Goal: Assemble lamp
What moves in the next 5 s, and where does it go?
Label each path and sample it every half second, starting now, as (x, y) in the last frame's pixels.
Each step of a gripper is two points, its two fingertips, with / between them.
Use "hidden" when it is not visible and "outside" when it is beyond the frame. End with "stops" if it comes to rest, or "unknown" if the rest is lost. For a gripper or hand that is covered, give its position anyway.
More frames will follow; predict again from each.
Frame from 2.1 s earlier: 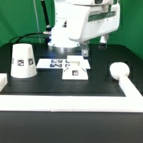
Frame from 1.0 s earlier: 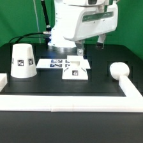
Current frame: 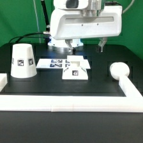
white lamp base: (75, 69) (75, 69) (75, 69) (75, 69) (75, 69) (75, 69) (75, 69) (76, 69) (78, 72) (85, 77) (94, 83)
gripper: (74, 54)/(97, 52) (71, 55)/(94, 54) (68, 56)/(91, 55) (65, 55)/(87, 55) (63, 57)/(84, 57) (64, 61)/(85, 61) (67, 62)/(83, 61) (67, 62)/(83, 61) (68, 64)/(85, 63) (77, 69)/(94, 68) (85, 74)/(103, 73)

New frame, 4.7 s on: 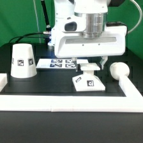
white lamp base: (88, 79) (98, 85) (98, 86) (105, 88) (112, 90) (113, 91) stops
gripper: (80, 71)/(97, 69) (88, 77)/(107, 75) (89, 78)/(109, 76) (97, 79)/(117, 78) (104, 82)/(124, 81) (104, 84)/(126, 83) (103, 83)/(129, 81) (98, 72)/(122, 71) (102, 65)/(125, 64) (115, 65)/(137, 63) (115, 65)/(137, 64)

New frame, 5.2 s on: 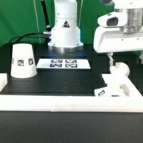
white lamp bulb: (119, 71) (119, 71) (119, 71) (119, 71) (119, 71) (119, 71) (119, 71) (119, 71) (118, 66) (117, 59) (116, 52)
gripper: (115, 66)/(137, 64) (110, 64)/(132, 64) (109, 64)/(130, 64) (110, 65)/(130, 66) (109, 67)/(130, 67) (108, 71)/(128, 71) (107, 74)/(127, 75) (108, 75)/(125, 75) (106, 69)/(123, 68) (103, 53)/(121, 51) (104, 53)/(122, 52)

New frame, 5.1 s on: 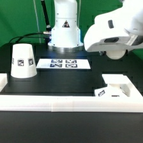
white lamp bulb: (115, 50) (113, 50) (111, 51) (111, 50) (114, 48) (116, 44) (117, 41) (117, 45) (117, 48) (118, 51) (119, 53)
gripper: (105, 54)/(124, 53) (106, 51)/(125, 49) (101, 56)/(121, 54) (102, 51)/(122, 49) (104, 49)/(125, 47) (108, 40)/(129, 38) (108, 40)/(128, 39) (109, 47)/(128, 47) (108, 48)/(127, 49) (109, 50)/(128, 50) (112, 51)/(130, 51)

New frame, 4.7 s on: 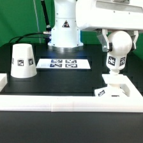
white lamp bulb: (118, 52) (119, 53) (118, 56) (117, 59) (115, 59) (111, 58) (107, 58) stops
gripper: (110, 50)/(129, 50) (112, 51)/(130, 51) (110, 54)/(128, 54) (110, 57)/(128, 57) (109, 57)/(128, 57) (105, 54)/(128, 54) (103, 45)/(126, 46) (103, 46)/(127, 47) (104, 48)/(127, 47) (103, 49)/(125, 46) (97, 50)/(120, 47)

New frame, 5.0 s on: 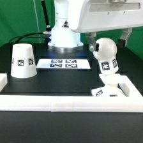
white lamp bulb: (107, 58) (107, 58) (107, 58) (107, 58) (110, 58) (113, 58) (115, 59) (116, 60) (115, 60) stops
gripper: (97, 50)/(120, 47) (94, 53)/(116, 50) (93, 55)/(115, 51) (96, 56)/(118, 52) (98, 56)/(116, 53) (104, 56)/(122, 53) (107, 58)/(126, 55) (107, 58)/(127, 56) (104, 58)/(127, 57) (101, 56)/(126, 58) (103, 55)/(124, 59)

